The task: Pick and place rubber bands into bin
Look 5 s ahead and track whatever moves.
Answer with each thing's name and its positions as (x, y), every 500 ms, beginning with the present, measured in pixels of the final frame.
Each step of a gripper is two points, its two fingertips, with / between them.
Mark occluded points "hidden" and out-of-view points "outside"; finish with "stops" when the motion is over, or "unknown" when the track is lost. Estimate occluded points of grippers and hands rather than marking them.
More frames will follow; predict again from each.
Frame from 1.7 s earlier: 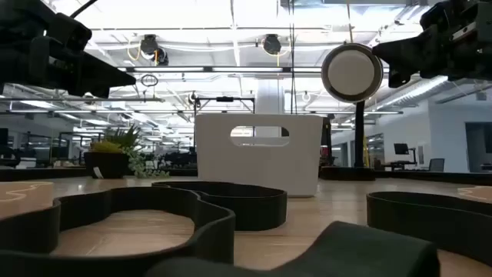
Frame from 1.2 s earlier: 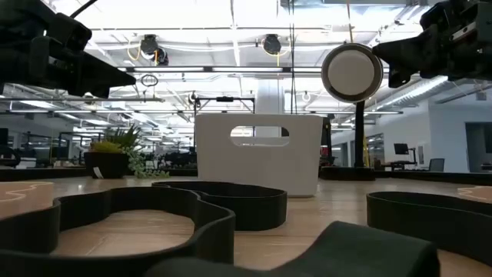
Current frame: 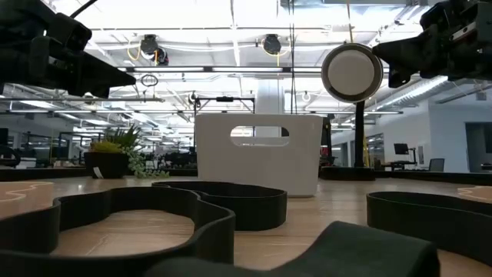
robot's left gripper: (135, 81)/(134, 80) (135, 81)/(134, 80) (135, 81)/(134, 80) (135, 81)/(134, 80) (135, 81)/(134, 80) (135, 81)/(134, 80) (135, 81)/(134, 80) (135, 81)/(134, 80) (135, 80)/(134, 79) (139, 70)/(138, 70) (139, 70)/(139, 70)
robot's right gripper: (365, 58)/(365, 58) (365, 58)/(365, 58) (365, 58)/(365, 58) (365, 58)/(365, 58) (365, 58)/(365, 58) (365, 58)/(365, 58) (365, 58)/(365, 58) (365, 58)/(365, 58) (365, 58)/(365, 58) (364, 43)/(364, 44) (366, 40)/(358, 50)

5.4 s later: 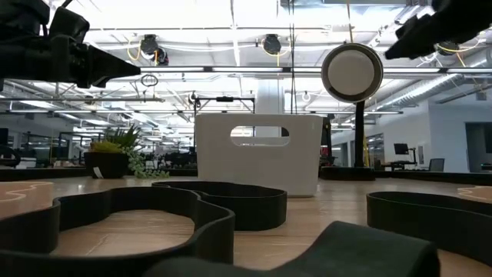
tan rubber band: hidden hidden hidden hidden hidden (488, 122) (429, 93) (323, 57) (272, 96) (261, 132) hidden
robot's right gripper: (392, 38)/(378, 48) outside/(485, 115) outside outside outside (474, 115)/(474, 115) (387, 48)/(387, 48) outside (249, 72)/(249, 72) (255, 96)/(254, 96) (261, 73)/(258, 75)

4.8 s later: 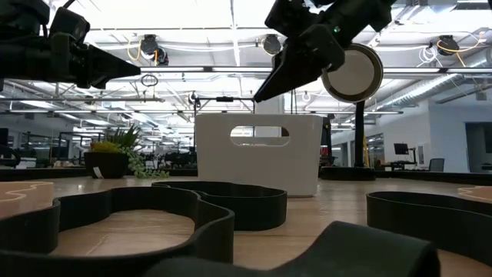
tan rubber band: (23, 199) (23, 199) (23, 199) (23, 199) (23, 199) (23, 199) (23, 199) (23, 199) (23, 199) (22, 200) (75, 92)
robot's left gripper: (139, 71)/(139, 71) (139, 71)/(139, 71) (139, 71)/(139, 71) (140, 75)/(140, 75) (139, 72)/(139, 71) outside (135, 76)/(132, 74) (85, 143)/(49, 135) (73, 192)/(40, 199) (59, 187)/(57, 187) (114, 31)/(114, 30)
robot's right gripper: (256, 91)/(254, 91) (290, 37)/(290, 38) (363, 2)/(363, 2) (384, 28)/(384, 28) (403, 36)/(403, 36) (403, 36)/(403, 36) (403, 40)/(403, 40) (397, 43)/(397, 43) (388, 49)/(388, 49) (388, 47)/(388, 47) (381, 51)/(381, 51)

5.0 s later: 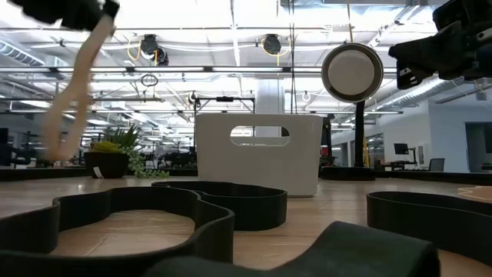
tan rubber band: (75, 92) (92, 27) (107, 86) (160, 40) (253, 100) (252, 138) (261, 154) hidden hidden hidden hidden
robot's left gripper: (114, 31)/(114, 30) (127, 10)/(127, 9) (134, 40)/(134, 40) outside (247, 70)/(247, 70) (249, 102)/(250, 101) (254, 94)/(255, 92) (244, 41)/(241, 41) outside (143, 43)/(143, 43) (141, 64)/(141, 64)
robot's right gripper: (381, 51)/(381, 51) (379, 52)/(379, 52) (378, 53)/(378, 53) (375, 55)/(375, 55) (375, 55)/(375, 55) (375, 55)/(375, 55) (375, 55)/(375, 55) (375, 56)/(375, 56) (375, 61)/(375, 61) (375, 62)/(375, 62) (374, 67)/(374, 67)

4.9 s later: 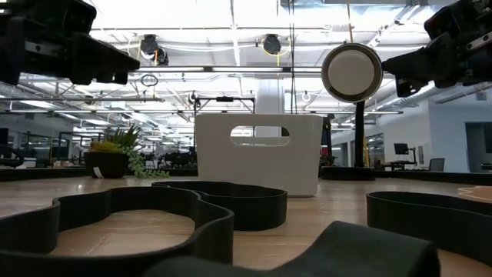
tan rubber band: (478, 195) (478, 195) (478, 195) (478, 195) (478, 194) (477, 193) (452, 157) (390, 65) (376, 40) (378, 66) (367, 59)
robot's left gripper: (139, 63)/(139, 63) (146, 66)/(144, 66) (147, 65)/(145, 64) (147, 55)/(145, 53) (147, 54)/(145, 53) (146, 54)/(145, 53) (146, 55)/(144, 54) (146, 59)/(144, 57) (146, 65)/(144, 64) stops
robot's right gripper: (374, 65)/(374, 65) (370, 54)/(367, 56) (367, 30)/(355, 36) (458, 54)/(387, 76) outside/(420, 164) outside/(452, 203) (417, 140)/(414, 140) outside (352, 32)/(352, 32) (358, 56)/(358, 56) (350, 54)/(349, 54)

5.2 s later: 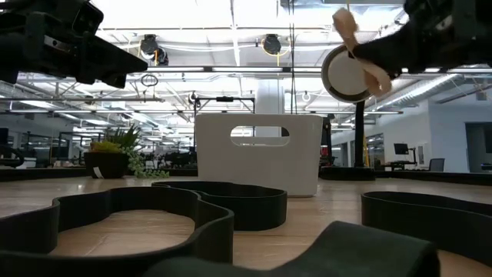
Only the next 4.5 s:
tan rubber band: (362, 53) (299, 45) (263, 86) hidden hidden hidden hidden hidden hidden hidden
robot's left gripper: (147, 64)/(145, 63) (147, 64)/(145, 63) (147, 64)/(145, 63) (147, 64)/(145, 63) (147, 64)/(145, 63) (147, 65)/(145, 64) (149, 70)/(147, 69) (149, 71)/(147, 71) (148, 75)/(146, 74) (150, 59)/(148, 57)
robot's right gripper: (340, 45)/(340, 45) (281, 41)/(281, 41) (251, 81)/(251, 81) (251, 92)/(251, 93) (252, 91)/(250, 96) (272, 44)/(271, 45) (319, 35)/(319, 35) (347, 28)/(347, 28) (364, 23)/(364, 23) (368, 21)/(368, 21)

